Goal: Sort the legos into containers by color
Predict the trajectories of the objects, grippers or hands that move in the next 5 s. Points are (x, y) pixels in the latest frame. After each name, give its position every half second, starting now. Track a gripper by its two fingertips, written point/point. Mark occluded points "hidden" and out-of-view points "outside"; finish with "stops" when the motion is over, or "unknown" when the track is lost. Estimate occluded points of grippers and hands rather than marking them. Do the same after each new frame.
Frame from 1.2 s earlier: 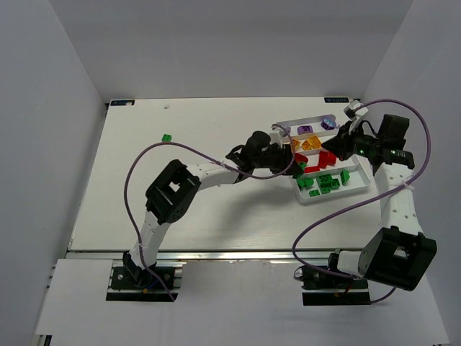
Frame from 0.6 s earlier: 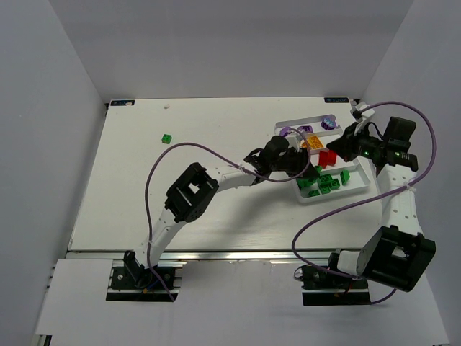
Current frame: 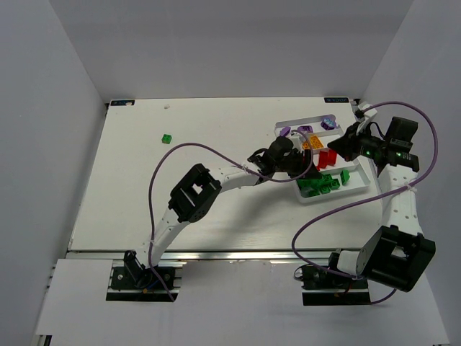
small square green lego brick: (166, 138) (166, 138) hidden hidden hidden hidden (166, 138) (167, 139) (208, 151) (285, 169) (312, 175)
robot's left gripper: (314, 176)/(321, 177) (306, 178)/(314, 180) (260, 151)/(271, 151) (198, 154)/(214, 147) (166, 146)/(181, 135) (150, 144)/(167, 139) (159, 140)/(176, 139) (165, 138)/(171, 137) (206, 141)/(213, 140) (299, 171)/(304, 172) (315, 173)/(321, 174)
robot's right gripper: (329, 144)/(329, 144) (328, 144)/(329, 143) (322, 146)/(328, 139) (312, 153)/(319, 144) (300, 162)/(307, 152) (300, 163)/(307, 152) (300, 163)/(307, 153) (300, 163)/(308, 153) (315, 146)/(315, 146) (334, 141)/(334, 141) (336, 141)/(336, 141)

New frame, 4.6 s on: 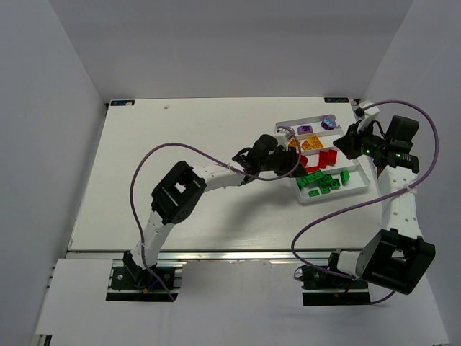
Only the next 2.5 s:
small square green lego brick: (301, 174) (315, 176) (305, 190) stops
robot's left gripper: (300, 172)/(306, 173) (315, 173)/(321, 175) (309, 178)/(319, 180) (307, 177)/(318, 179) (284, 158)/(302, 162) (204, 151)/(227, 149)
robot's right gripper: (334, 141)/(334, 141) (336, 141)/(336, 141) (336, 141)/(336, 141) (336, 142)/(337, 142) (326, 146)/(342, 136) (331, 148)/(351, 141)

